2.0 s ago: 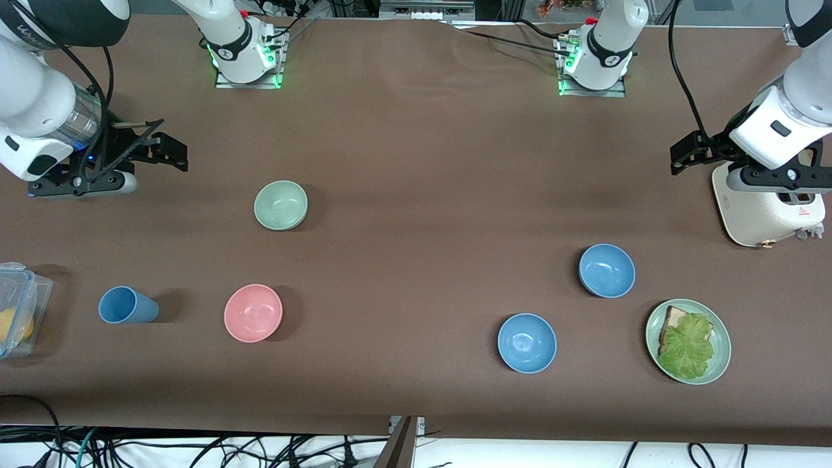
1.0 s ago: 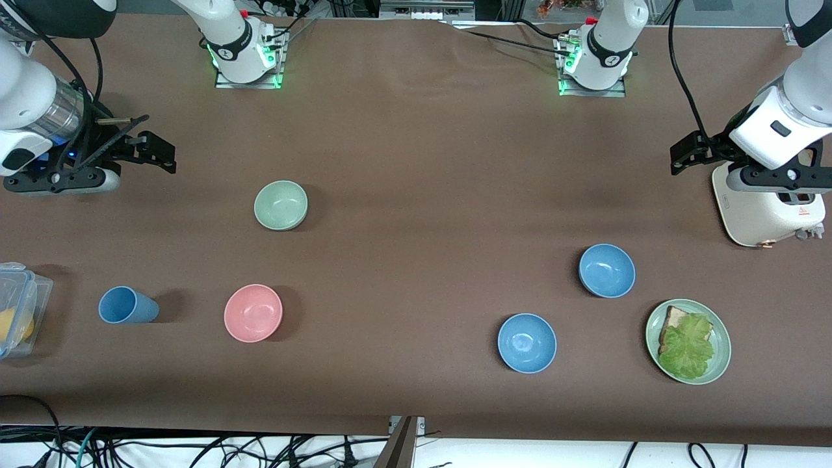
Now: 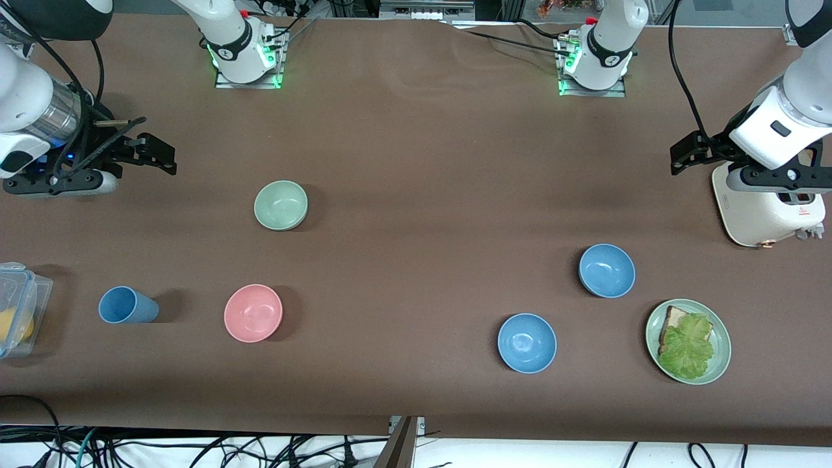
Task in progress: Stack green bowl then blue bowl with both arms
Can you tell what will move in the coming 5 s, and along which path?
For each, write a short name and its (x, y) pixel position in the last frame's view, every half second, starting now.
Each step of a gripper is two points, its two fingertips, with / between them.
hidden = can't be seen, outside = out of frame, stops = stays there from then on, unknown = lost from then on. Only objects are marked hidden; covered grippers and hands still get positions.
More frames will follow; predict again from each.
robot's right gripper: (124, 174)/(173, 170) (124, 174)/(173, 170) (124, 174)/(173, 170) (122, 175)/(171, 172) (122, 175)/(171, 172) (122, 176)/(171, 173) (129, 181)/(177, 178) (148, 194)/(193, 190) (170, 182)/(211, 178) (218, 198)/(254, 193) (242, 210)/(274, 205)

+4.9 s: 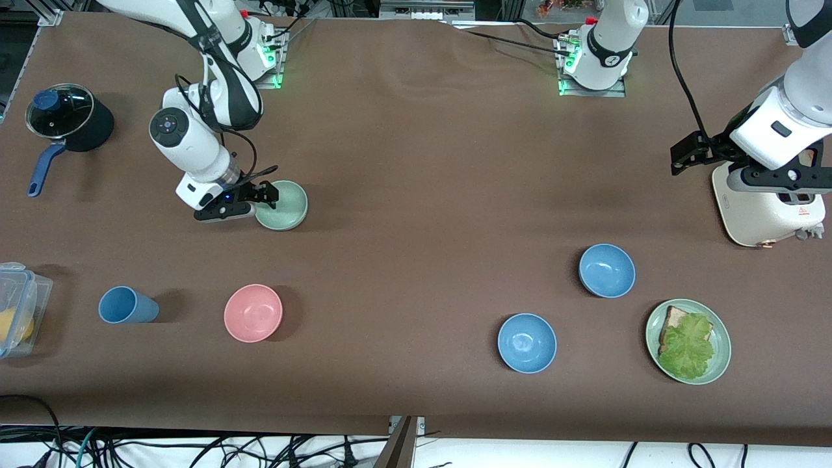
green bowl: (281, 205) (281, 205) (282, 205) (325, 211) (370, 216) (407, 221) (427, 223) (447, 226) stops
robot's left gripper: (675, 170)/(727, 172) (675, 170)/(727, 172) (675, 170)/(727, 172) (676, 170)/(729, 172) (676, 170)/(728, 172) (676, 170)/(728, 171) (676, 170)/(728, 171) (676, 170)/(728, 171) (676, 170)/(728, 171) (675, 171)/(727, 174) (668, 192)/(714, 194)
robot's right gripper: (240, 210)/(273, 206) (247, 209)/(272, 206) (257, 209)/(267, 208) (268, 210)/(270, 210) (322, 210)/(324, 210) (388, 225)/(390, 225) (421, 227)/(423, 227) (423, 229)/(428, 229) (383, 238)/(415, 239) (255, 229)/(299, 229) (136, 172)/(181, 172)

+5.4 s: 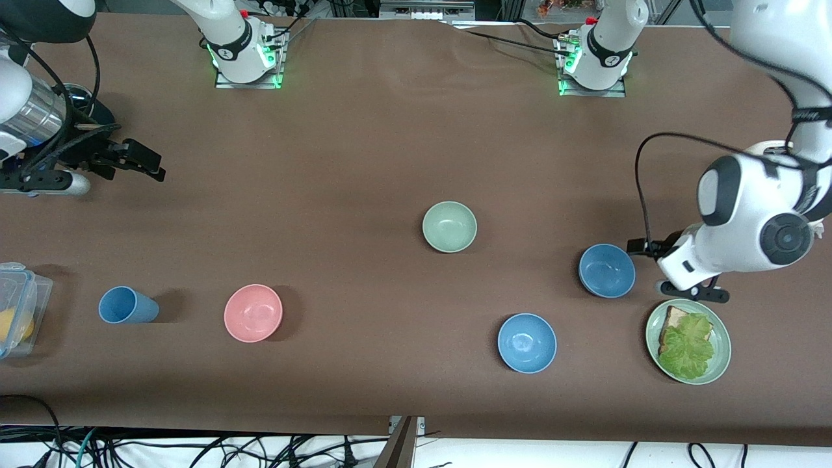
blue bowl: (607, 270) (607, 270) (606, 268) (597, 261) (541, 244) (448, 215) (446, 222) stops
robot's left gripper: (633, 248)/(672, 254) (607, 270)/(641, 277) (616, 273)/(628, 277) (625, 270)/(627, 271) (564, 251)/(567, 251) (474, 218)/(476, 218) (471, 223)/(473, 223) (463, 227)/(487, 228) (540, 229)/(582, 227) (635, 187)/(683, 189) (671, 187)/(722, 192)
robot's right gripper: (116, 176)/(162, 177) (99, 176)/(147, 178) (104, 174)/(154, 175) (107, 178)/(156, 178) (104, 178)/(154, 178) (104, 179)/(154, 179) (105, 179)/(155, 179) (105, 179)/(155, 179) (105, 179)/(155, 179) (110, 178)/(159, 178) (113, 177)/(161, 177)

